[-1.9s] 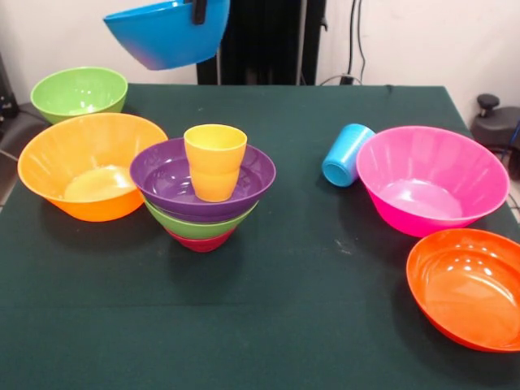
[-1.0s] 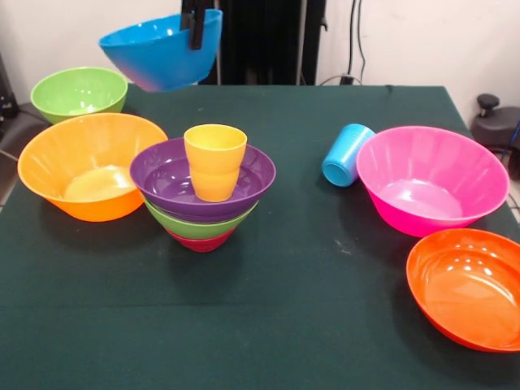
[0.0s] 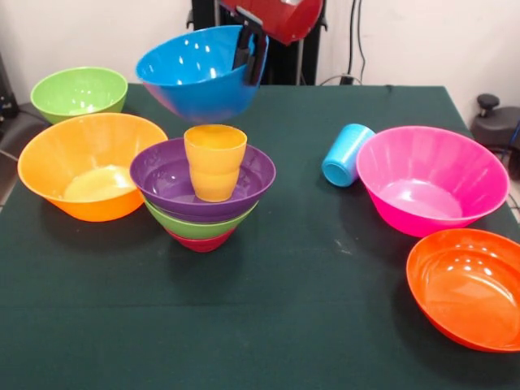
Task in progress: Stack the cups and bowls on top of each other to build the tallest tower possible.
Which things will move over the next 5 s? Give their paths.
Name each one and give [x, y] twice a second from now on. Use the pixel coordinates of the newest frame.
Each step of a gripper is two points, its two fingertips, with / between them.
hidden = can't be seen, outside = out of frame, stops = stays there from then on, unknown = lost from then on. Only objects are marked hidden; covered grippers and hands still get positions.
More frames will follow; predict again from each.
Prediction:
blue bowl: [202, 73] [195, 85] [188, 86] [189, 86] [189, 88] [191, 89] [192, 93] [191, 98] [194, 99] [205, 99] [207, 99]
gripper: [243, 81]/[243, 81] [238, 100]/[238, 100] [228, 104]/[228, 104] [229, 104]/[229, 104] [228, 106]/[228, 106] [230, 106]/[230, 106] [234, 111]/[234, 111] [236, 117]/[236, 117] [240, 119]/[240, 119] [251, 117]/[251, 117] [256, 117]/[256, 117]

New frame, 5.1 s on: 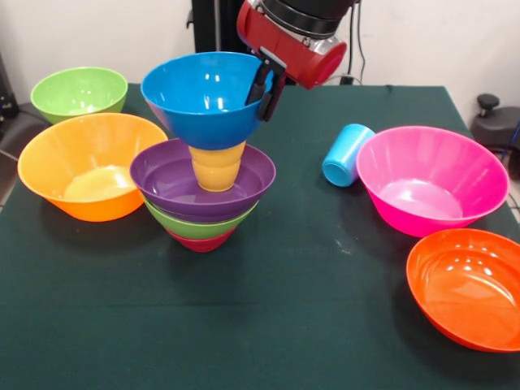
blue bowl: [207, 99] [207, 99] [208, 99] [208, 98] [209, 96] [208, 91] [209, 85] [212, 79] [215, 77] [216, 83] [214, 92]
gripper: [256, 117]/[256, 117] [255, 115]/[255, 115] [255, 115]/[255, 115] [255, 114]/[255, 114] [255, 111]/[255, 111] [257, 103]/[257, 103] [257, 94]/[257, 94] [259, 89]/[259, 89] [260, 89]/[260, 89] [260, 92]/[260, 92] [260, 101]/[260, 101]

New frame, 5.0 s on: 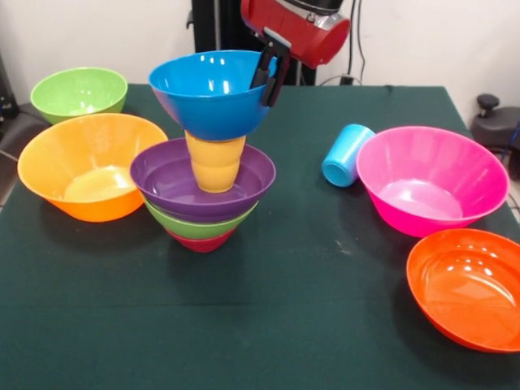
blue bowl: [214, 93] [214, 93] [214, 93] [217, 98] [257, 102] [266, 106] [264, 104] [222, 100] [206, 97] stops
yellow cup: [215, 155] [215, 155] [215, 155] [213, 155] [220, 154] [221, 153] [218, 153] [205, 154] stops
gripper: [260, 102]/[260, 102] [260, 102]/[260, 102] [259, 103]/[259, 103] [262, 104]/[257, 101] [272, 113]/[245, 93] [271, 112]/[244, 93] [268, 112]/[241, 92] [251, 103]/[251, 103] [246, 104]/[246, 104] stops

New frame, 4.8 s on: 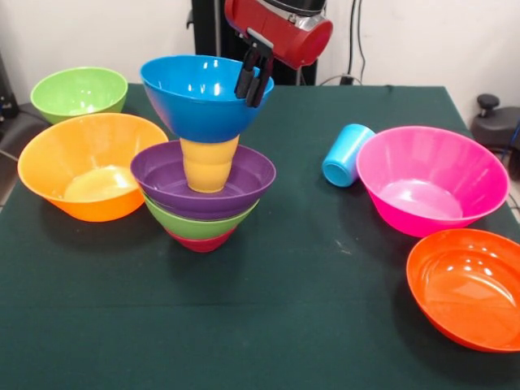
blue bowl: [206, 97] [207, 99] [237, 100] [252, 123] [253, 129] stops
yellow cup: [209, 155] [207, 155] [215, 149] stops
gripper: [245, 103]/[245, 103] [241, 102]/[236, 98] [232, 104]/[206, 84] [228, 104]/[202, 84] [230, 105]/[204, 85] [230, 106]/[204, 87] [225, 117]/[198, 98] [220, 119]/[192, 100] [224, 126]/[195, 107] [246, 123]/[217, 106] [244, 117]/[218, 101]

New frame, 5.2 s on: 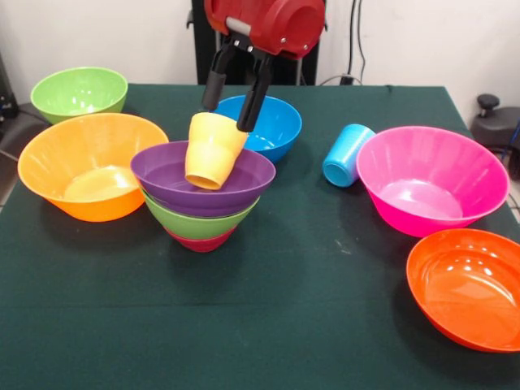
gripper: [236, 127]/[210, 111] [223, 135]/[199, 122] [253, 127]/[229, 114] [252, 127]/[231, 114] [236, 125]/[217, 112] [246, 122]/[229, 109] [249, 125]/[231, 112] [245, 125]/[226, 114] [239, 125]/[221, 114] [238, 125]/[219, 114] [229, 124]/[210, 114]

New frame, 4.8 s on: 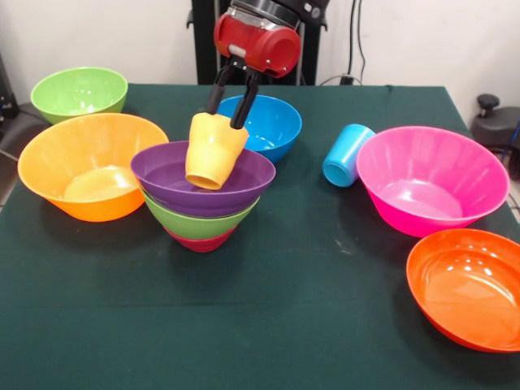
gripper: [230, 125]/[212, 114] [228, 124]/[209, 114] [220, 122]/[202, 111] [214, 120]/[196, 109] [189, 114]/[172, 103] [190, 114]/[173, 103] [219, 116]/[200, 106] [233, 121]/[215, 111] [243, 124]/[226, 113] [254, 122]/[236, 113] [234, 125]/[216, 118]

